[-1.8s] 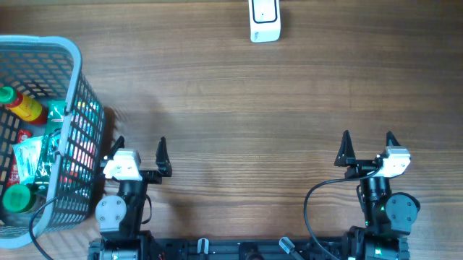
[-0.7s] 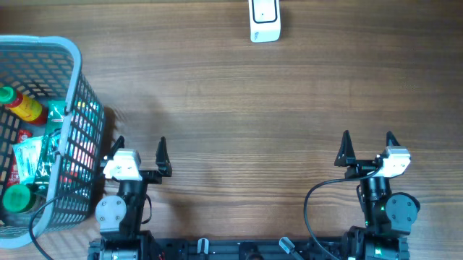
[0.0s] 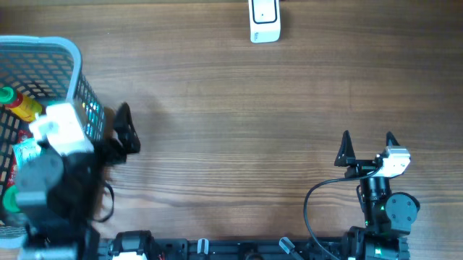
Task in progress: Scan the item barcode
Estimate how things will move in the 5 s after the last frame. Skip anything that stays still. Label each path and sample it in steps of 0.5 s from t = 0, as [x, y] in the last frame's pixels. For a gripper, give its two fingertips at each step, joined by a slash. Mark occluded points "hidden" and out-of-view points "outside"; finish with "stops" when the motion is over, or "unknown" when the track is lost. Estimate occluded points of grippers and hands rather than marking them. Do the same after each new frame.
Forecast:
small jar with green lid: [22, 199] hidden hidden [22, 192] [23, 147] [25, 103] [65, 72] [224, 96] [244, 114] stops
robot's left gripper: [76, 112]/[126, 106] [21, 106]/[48, 67] [23, 207]/[2, 172] [24, 219]/outside [36, 223]/[19, 201] [21, 201]/[8, 179] [69, 67]/[69, 33] [209, 102]/[234, 91] [230, 110]/[258, 111] [151, 50]/[197, 36] outside

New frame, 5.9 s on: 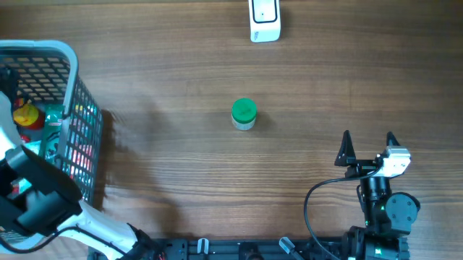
red sauce bottle with yellow label: [26, 113] [30, 98] [85, 43] [260, 75] [265, 94] [266, 97] stops
robot's left gripper: outside/[4, 85] outside [71, 33]/[80, 18] [264, 68]/[279, 69] [261, 83]/[281, 88] [222, 38]/[268, 43] [10, 131]/[20, 83] [25, 191]/[13, 154] [32, 183]/[33, 164] [20, 160]/[20, 159] [4, 169]/outside

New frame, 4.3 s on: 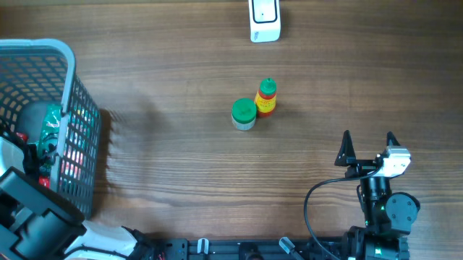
green 3M gloves pack: [48, 154] [47, 154] [47, 154] [47, 153] [23, 123] [26, 84] [131, 62] [200, 101] [214, 123] stops
robot's left gripper: [29, 176]/[29, 176] outside [15, 158]/[30, 124] [41, 140]/[62, 124] [10, 99]/[11, 99] outside [119, 23]/[119, 23] [189, 75]/[189, 75] [198, 100]/[222, 83] [23, 73]/[49, 31] [46, 166]/[46, 134]

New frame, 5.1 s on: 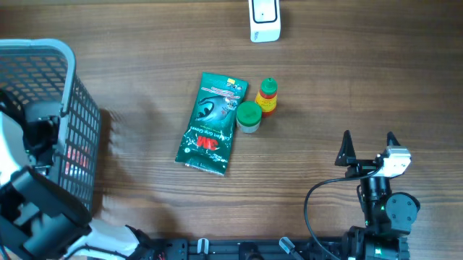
small pink packet: [77, 160] [67, 152] [96, 115] [192, 92] [281, 134] hidden [267, 141] stops
light teal wipes pack: hidden hidden [35, 168] hidden [35, 168] [35, 168] [35, 168] hidden [37, 167] [42, 166] [53, 167]
robot's left gripper: [57, 171]/[60, 136] [74, 171]/[76, 152] [23, 119]/[21, 100] [237, 71]/[251, 67] [277, 117]/[296, 124] [274, 116]/[296, 124] [201, 63]/[234, 61] outside [55, 180]/[30, 159] [45, 170]/[45, 170] [12, 149]/[12, 149]

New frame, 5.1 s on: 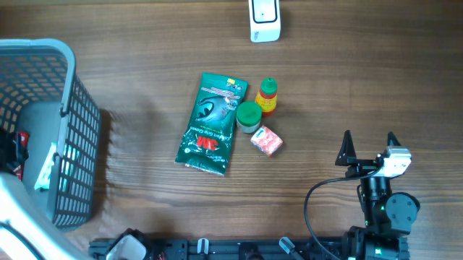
light teal wipes pack: [55, 167] [55, 167] [55, 167] [51, 126] [88, 88] [250, 95] hidden [299, 124] stops
robot's left gripper: outside [34, 155]/[9, 129] [58, 164]/[54, 158] [1, 138]/[1, 138] [97, 81]/[97, 81] [276, 112]/[276, 112] [295, 114]/[299, 114] [260, 105]/[296, 109] outside/[23, 50] outside [12, 152]/[46, 131]

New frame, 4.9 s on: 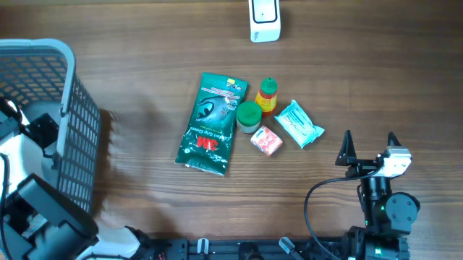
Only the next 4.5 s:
red sauce bottle with yellow label: [266, 97] [266, 97] [266, 97] [266, 97] [266, 97] [264, 97] [259, 96] [246, 90] [248, 82] [248, 82]
red stick sachet: hidden [24, 155] [51, 129] [103, 109] [269, 103] [312, 114] [315, 111] [337, 127] stops
robot's left gripper: [15, 152]/[49, 131] [17, 153]/[39, 142] [50, 119]/[51, 119] [101, 52]/[101, 52] [289, 104]/[289, 105] [321, 111]/[321, 111] [315, 89]/[316, 89] [317, 95]/[343, 99] [260, 38]/[302, 56] [111, 139]/[158, 150]

